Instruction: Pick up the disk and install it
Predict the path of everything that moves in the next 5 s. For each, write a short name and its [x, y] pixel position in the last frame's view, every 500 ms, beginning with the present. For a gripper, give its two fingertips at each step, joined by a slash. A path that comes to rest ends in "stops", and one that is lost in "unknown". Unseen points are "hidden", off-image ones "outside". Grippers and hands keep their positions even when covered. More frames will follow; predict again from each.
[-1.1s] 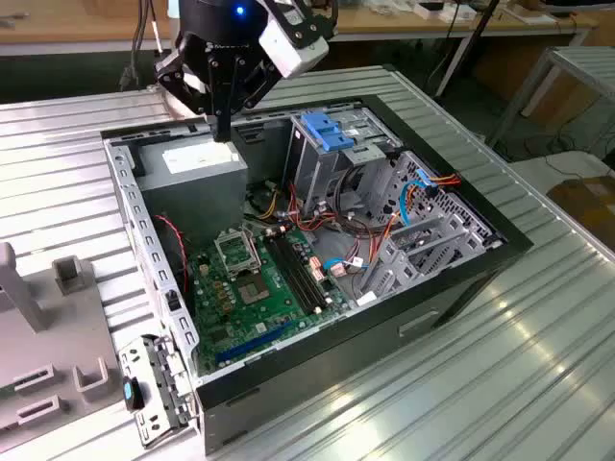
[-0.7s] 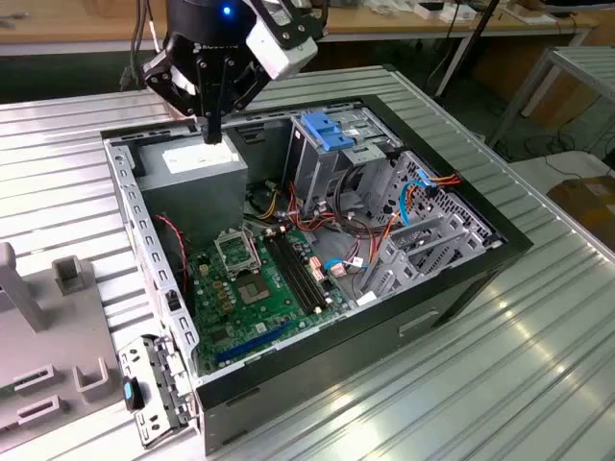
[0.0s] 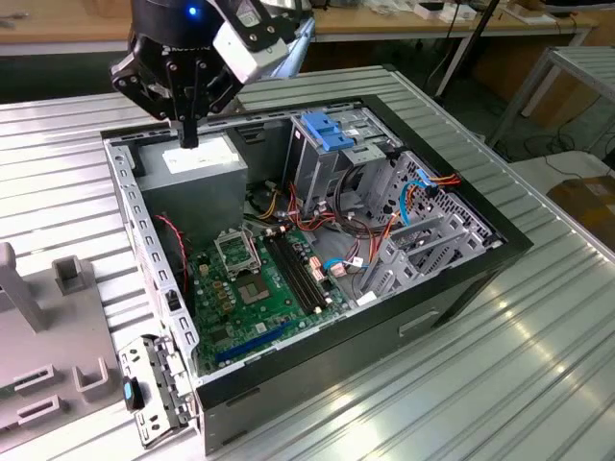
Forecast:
gripper: [192, 143]/[192, 143] [168, 147]/[168, 147] [149, 147]/[148, 147] [135, 149]/[134, 149] [112, 153]/[111, 153] [93, 157]/[92, 157] [74, 160]/[74, 160] [48, 164]/[48, 164] [16, 168]/[15, 168] outside outside

